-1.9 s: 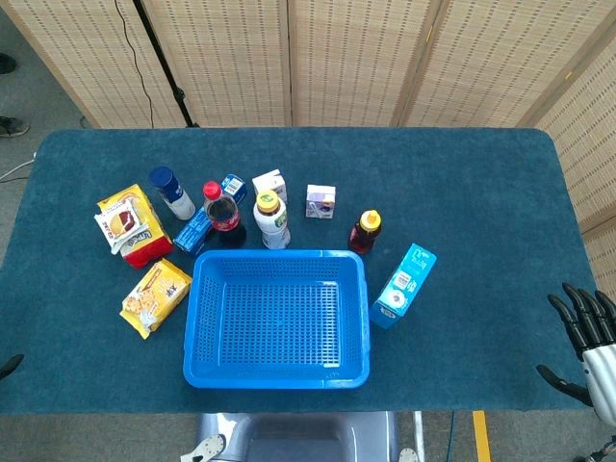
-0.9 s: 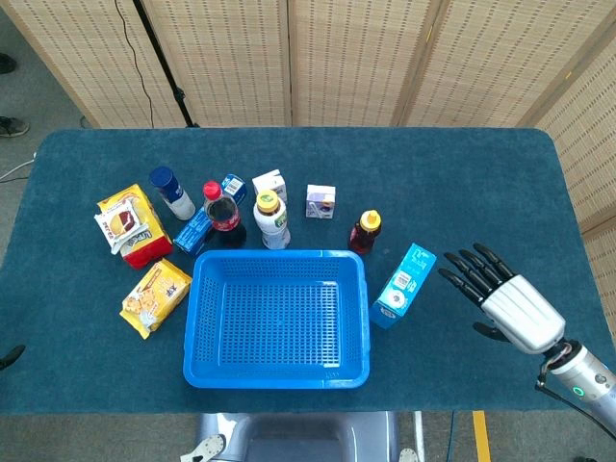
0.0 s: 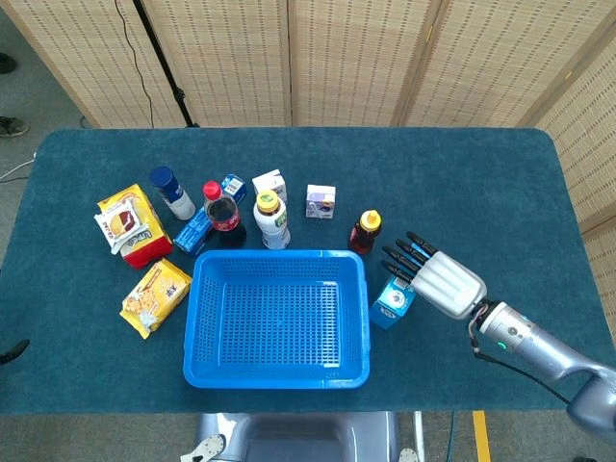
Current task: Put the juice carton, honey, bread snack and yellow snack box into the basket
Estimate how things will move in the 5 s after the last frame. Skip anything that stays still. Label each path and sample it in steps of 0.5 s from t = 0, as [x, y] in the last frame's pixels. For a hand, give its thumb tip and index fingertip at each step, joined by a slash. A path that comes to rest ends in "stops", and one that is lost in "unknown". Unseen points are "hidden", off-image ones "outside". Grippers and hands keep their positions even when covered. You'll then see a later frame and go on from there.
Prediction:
light blue carton: [402, 286] [398, 291] [376, 265] [331, 276] [300, 291] [287, 301] [269, 296] [264, 295] stops
blue plastic basket: [276, 319] [272, 319] [250, 318] stops
left robot hand: [28, 341]/[0, 272] [30, 341]/[1, 271] [29, 342]/[0, 273] [30, 342]/[0, 273] [30, 341]/[1, 273] [31, 341]/[3, 272] [33, 343]/[6, 273] [34, 344]/[8, 274] [36, 346]/[10, 275] [38, 346]/[13, 275] [39, 343]/[15, 274]
right robot hand: [423, 294]/[383, 263] [416, 295]/[387, 274] [409, 280]/[385, 253] [372, 292]/[343, 268] [320, 311]/[294, 292] [292, 323]/[267, 309] [292, 310]/[252, 283] [332, 281]/[300, 253] [379, 238]/[346, 190] [392, 242]/[364, 191] [378, 250]/[351, 200]

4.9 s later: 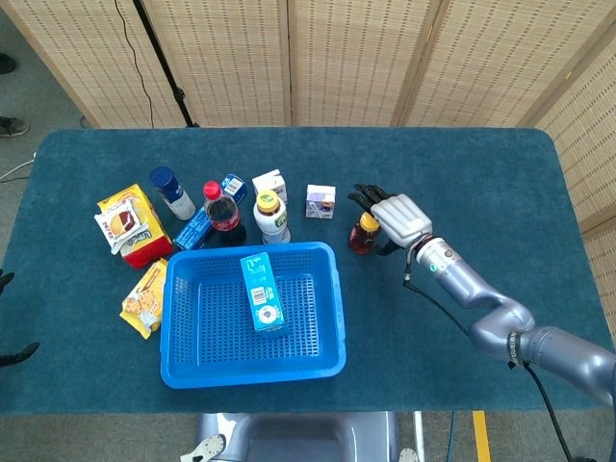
honey bottle with yellow cap: [365, 233] [366, 232] [373, 222] [359, 263] [331, 321] [309, 344] [299, 346] [301, 325] [302, 308] stops
left robot hand: [38, 344]/[13, 274] [43, 343]/[20, 274] [45, 345]/[23, 276] [49, 346]/[29, 277] [45, 346]/[24, 277] [44, 346]/[23, 277] [43, 346]/[22, 277] [44, 346]/[23, 276] [53, 343]/[36, 272] [69, 331]/[59, 260] [77, 303]/[66, 233]
right robot hand: [378, 252]/[348, 195] [375, 243]/[359, 218] [379, 232]/[368, 210] [368, 274]/[354, 251] [341, 334]/[321, 308] [319, 357]/[296, 335] [314, 361]/[277, 338] [336, 351]/[282, 316] [392, 325]/[353, 273] [476, 312]/[472, 245] [524, 337]/[543, 269]

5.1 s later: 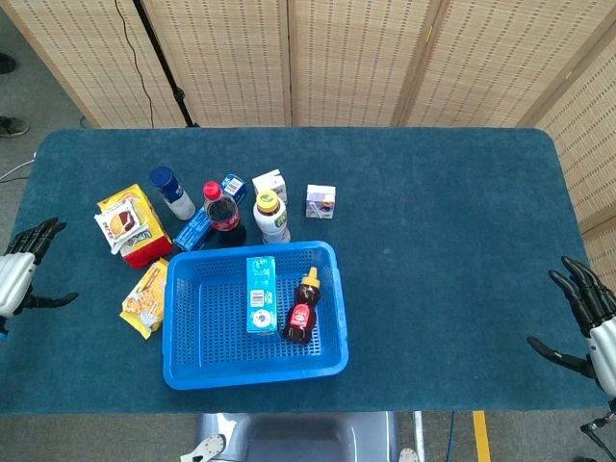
white bread snack packet: [120, 224] [120, 224] [122, 224] [121, 227] [124, 226] [167, 251] [212, 284] [221, 300] [225, 308] stops
left robot hand: [78, 295]/[65, 224] [111, 261]/[99, 195] [141, 243]/[127, 183] [139, 238]/[129, 200] [141, 234]/[135, 206] [179, 267]/[186, 229] [216, 299]/[230, 262] [209, 302]/[228, 245] [161, 293]/[171, 225] [103, 275]/[107, 210] [103, 259]/[115, 197]
right robot hand: [528, 339]/[550, 272] [526, 335]/[544, 269] [523, 337]/[539, 270] [522, 338]/[538, 272] [520, 339]/[536, 272] [517, 340]/[532, 273] [516, 342]/[531, 274] [517, 342]/[532, 274] [515, 342]/[531, 275] [510, 342]/[524, 275] [509, 340]/[523, 273]

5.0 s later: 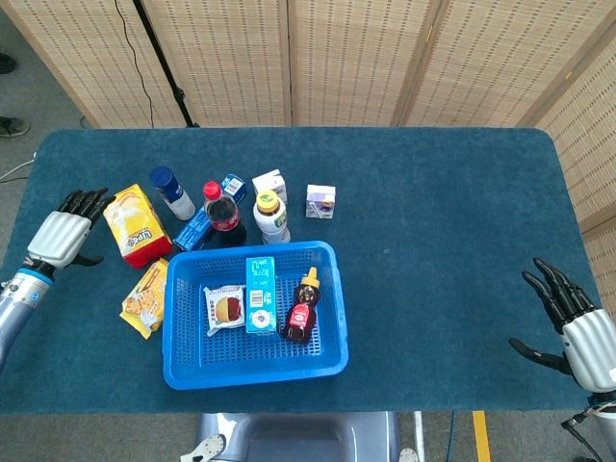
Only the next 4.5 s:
yellow and red Lipo snack box: [136, 226] [136, 226] [137, 226] [135, 227] [130, 228] [151, 253] [188, 289] [215, 310] [218, 323] [218, 323]
left robot hand: [103, 259]/[115, 197] [116, 260]/[134, 200] [130, 262]/[152, 206] [126, 259]/[147, 217] [115, 264]/[139, 221] [125, 292]/[158, 251] [161, 327]/[196, 292] [187, 341]/[232, 302] [156, 330]/[178, 276] [70, 332]/[50, 264]
right robot hand: [509, 340]/[523, 273] [516, 337]/[534, 269] [520, 337]/[539, 269] [517, 342]/[527, 276] [516, 344]/[526, 277] [516, 345]/[528, 278] [518, 345]/[532, 278] [522, 345]/[535, 278] [521, 344]/[533, 278] [512, 343]/[519, 275]

